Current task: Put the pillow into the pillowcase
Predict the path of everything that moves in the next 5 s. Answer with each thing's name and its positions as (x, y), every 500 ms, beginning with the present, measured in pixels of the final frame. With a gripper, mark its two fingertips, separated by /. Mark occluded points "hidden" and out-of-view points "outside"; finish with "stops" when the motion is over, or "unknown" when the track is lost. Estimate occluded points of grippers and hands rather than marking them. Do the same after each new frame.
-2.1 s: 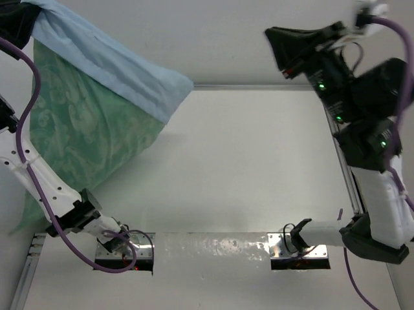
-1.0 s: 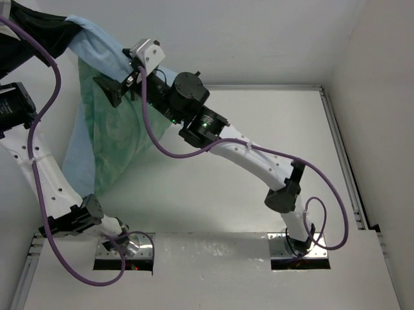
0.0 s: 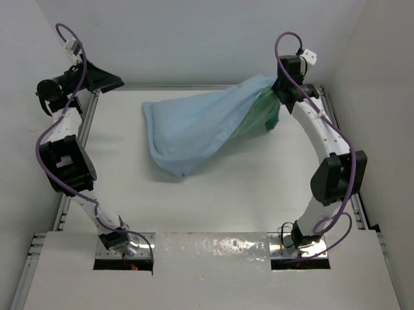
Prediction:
green and blue pillowcase with pillow: (204, 123) (191, 129) (189, 129) (187, 128) (186, 128) (186, 128) (187, 126) (207, 109) (226, 135) (259, 171) (236, 168)
robot's left gripper: (124, 82)/(121, 79) (79, 16)/(96, 43) (71, 58)/(100, 69) (147, 120)/(164, 139) (168, 172)/(177, 191) (166, 182)/(174, 199) (168, 186)/(168, 186) (108, 76)/(108, 76) (49, 50)/(49, 50) (146, 108)/(157, 127) (191, 132)/(199, 153)
robot's right gripper: (281, 85)/(281, 85) (260, 90)/(260, 90) (256, 90)/(256, 90) (255, 84)/(255, 84) (254, 90)/(254, 90) (255, 94)/(255, 94) (257, 94)/(257, 94) (279, 78)/(279, 78) (316, 60)/(316, 60) (298, 80)/(298, 80) (245, 68)/(245, 68)

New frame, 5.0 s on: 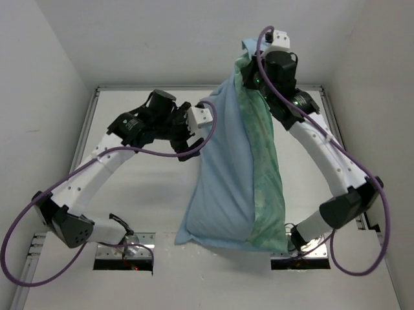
green and blue pillowcase with pillow: (236, 168) (233, 176) (214, 161) (175, 142) (167, 137) (167, 137) (167, 137) (168, 136) (170, 135) (185, 122) (199, 126)
robot's left gripper: (191, 131)/(199, 153) (204, 174)/(208, 194) (187, 137)/(196, 147) (149, 99)/(161, 118) (151, 180)/(151, 201) (137, 199)/(137, 219) (134, 189)/(134, 189) (145, 190)/(147, 203) (143, 200)/(144, 203) (139, 159)/(139, 159) (94, 84)/(94, 84)
robot's right gripper: (245, 68)/(245, 68) (252, 83)/(252, 83) (263, 107)/(263, 107) (245, 126)/(245, 126) (239, 123)/(239, 123) (239, 123)/(239, 123) (241, 122)/(241, 122) (242, 121)/(242, 121) (244, 121)/(244, 121) (249, 118)/(249, 118) (274, 73)/(274, 73)

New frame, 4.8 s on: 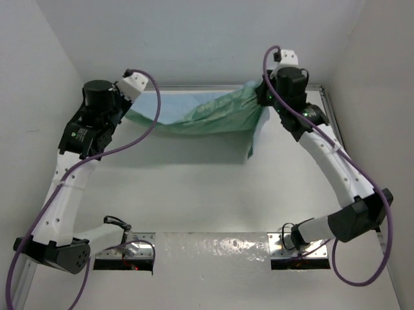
green and blue pillowcase with pillow: (199, 115) (199, 141) (199, 156) (199, 154) (199, 154) (199, 153) (194, 144) (191, 140) (195, 139) stops
robot's left gripper: (113, 99)/(113, 99) (62, 70)/(62, 70) (114, 90)/(114, 90) (111, 101)/(123, 110) (117, 93)/(134, 100) (136, 131)/(151, 135) (122, 130)/(138, 131) (121, 119)/(137, 122) (120, 119)/(136, 122) (114, 107)/(134, 111) (65, 105)/(91, 106)
robot's right gripper: (258, 88)/(258, 88) (293, 83)/(293, 83) (266, 116)/(272, 117) (291, 107)/(302, 112) (260, 126)/(261, 126) (274, 132)/(274, 132) (329, 132)/(329, 132) (245, 112)/(245, 112) (273, 153)/(273, 153) (318, 145)/(320, 147) (307, 120)/(328, 131)

